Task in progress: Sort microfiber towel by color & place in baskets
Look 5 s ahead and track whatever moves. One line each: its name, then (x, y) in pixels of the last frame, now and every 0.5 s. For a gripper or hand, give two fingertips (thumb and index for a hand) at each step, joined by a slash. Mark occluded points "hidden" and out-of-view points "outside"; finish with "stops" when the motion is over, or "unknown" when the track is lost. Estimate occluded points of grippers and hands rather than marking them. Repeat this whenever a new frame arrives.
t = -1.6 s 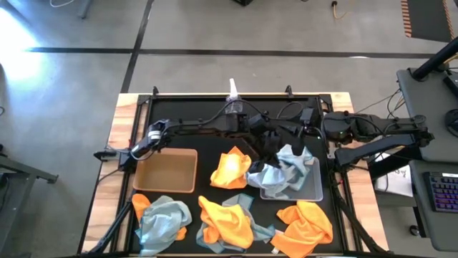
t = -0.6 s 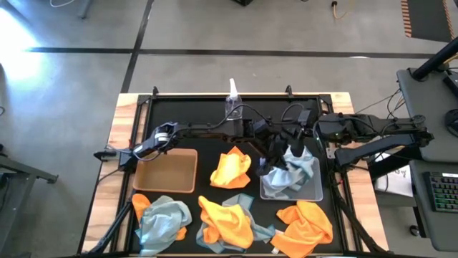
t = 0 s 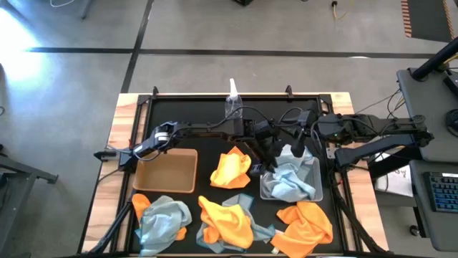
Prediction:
robot's left gripper: (275, 167)/(274, 172) (243, 163)/(241, 169) (230, 159)/(229, 165) (215, 152)/(215, 159) (209, 156)/(210, 162) (219, 162)/(220, 168) (225, 171)/(225, 177) (232, 173)/(232, 179) (232, 171)/(232, 177) (232, 169)/(232, 175) (231, 172)/(231, 172)
robot's right gripper: (280, 128)/(282, 122) (280, 131)/(282, 125) (276, 135)/(278, 130) (276, 137)/(278, 132) (275, 137)/(277, 133) (269, 142)/(272, 137) stops

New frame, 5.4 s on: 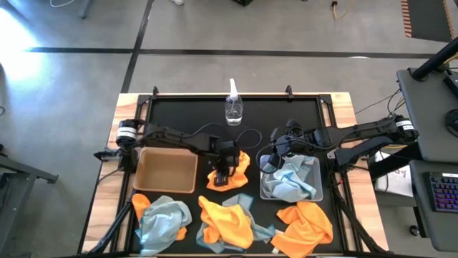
orange microfiber towel: (229, 172) (224, 175) (210, 168) (194, 163) (179, 161) (175, 162) (172, 163) (175, 165) stops
robot's left gripper: (229, 174)/(229, 174) (224, 169)/(224, 169) (212, 160)/(212, 160) (188, 152)/(188, 152) (167, 156)/(167, 156) (159, 161)/(159, 161) (167, 165)/(167, 165) (169, 165)/(170, 168) (194, 150)/(194, 154) (205, 161)/(206, 164) (207, 163)/(208, 167)

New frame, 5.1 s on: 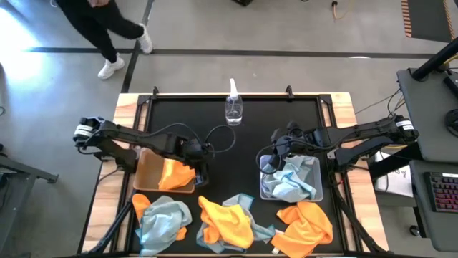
orange microfiber towel: (226, 223) (226, 223) (226, 223) (226, 223) (226, 223) (226, 223) (224, 223) (224, 220) (222, 216) (213, 204) (195, 185)
gray laptop: hidden (75, 2) (57, 24) (56, 42) (23, 80) (14, 128) (11, 169) hidden hidden hidden hidden
human hand: (90, 4)/(94, 6) (88, 16)/(91, 22) (72, 50)/(71, 56) (77, 63)/(78, 70) (40, 104)/(39, 111) (36, 147)/(36, 154) (39, 186)/(39, 193) outside outside outside outside
robot's left gripper: (209, 165)/(210, 169) (207, 182)/(207, 186) (210, 207)/(210, 211) (208, 219)/(208, 223) (210, 217)/(209, 223) (215, 213)/(212, 222) (215, 211)/(211, 219) (211, 213)/(210, 213) (198, 187)/(198, 187) (194, 175)/(194, 175) (182, 161)/(182, 161)
robot's right gripper: (270, 146)/(272, 142) (273, 153)/(275, 148) (270, 155)/(273, 151) (270, 157)/(273, 153) (270, 157)/(273, 153) (270, 157)/(273, 153) (270, 157)/(273, 153) (271, 158)/(273, 153) (273, 158)/(276, 154) stops

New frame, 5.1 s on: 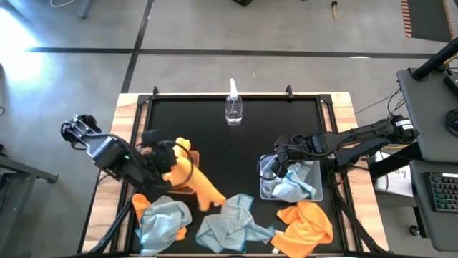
orange microfiber towel: (192, 181) (180, 169) stops
robot's left gripper: (178, 158)/(178, 158) (162, 146)/(162, 146) (148, 145)/(148, 145) (151, 157)/(151, 157) (157, 169)/(157, 169) (149, 168)/(149, 171) (157, 167)/(158, 170) (175, 196)/(175, 199) (176, 209)/(176, 212) (198, 215)/(197, 219) (183, 151)/(185, 154)
robot's right gripper: (275, 160)/(278, 156) (275, 160)/(278, 156) (275, 159)/(278, 156) (275, 159)/(278, 156) (274, 159)/(277, 156) (274, 159)/(277, 156) (274, 159)/(277, 156) (272, 161)/(275, 157) (259, 177)/(261, 173) (257, 186)/(257, 181) (257, 186)/(258, 180)

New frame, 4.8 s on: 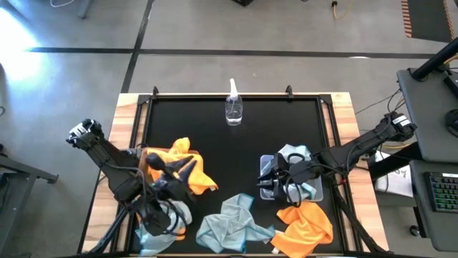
robot's left gripper: (194, 157)/(196, 160) (172, 138)/(174, 142) (171, 145)/(172, 147) (190, 184)/(190, 186) (201, 161)/(200, 163) (183, 124)/(183, 126) (161, 139)/(160, 141) (167, 158)/(167, 159) (171, 159)/(170, 160) (183, 174)/(183, 176) (186, 202)/(186, 204)

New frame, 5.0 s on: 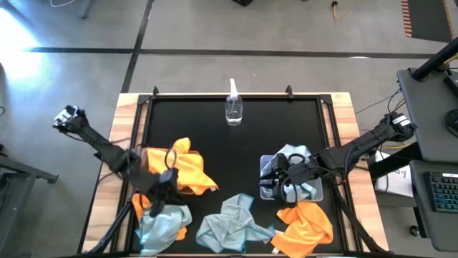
light blue microfiber towel: (162, 224) (162, 224) (162, 224) (163, 223) (164, 222) (165, 220) (167, 217) (170, 214) (174, 211) (205, 220) (228, 193)
robot's left gripper: (186, 202)/(186, 204) (169, 201)/(170, 202) (163, 213)/(164, 216) (172, 219)/(174, 229) (174, 213)/(176, 224) (175, 211)/(177, 221) (180, 206)/(184, 215) (179, 210)/(180, 213) (182, 217)/(182, 217) (205, 221)/(205, 221) (222, 192)/(222, 193)
robot's right gripper: (259, 184)/(260, 179) (261, 184)/(262, 179) (264, 184)/(264, 179) (264, 184)/(265, 179) (266, 184)/(267, 179) (267, 184)/(268, 179) (267, 183)/(268, 179) (267, 183)/(268, 179) (267, 183)/(268, 179) (262, 177)/(264, 172) (257, 175)/(258, 169)

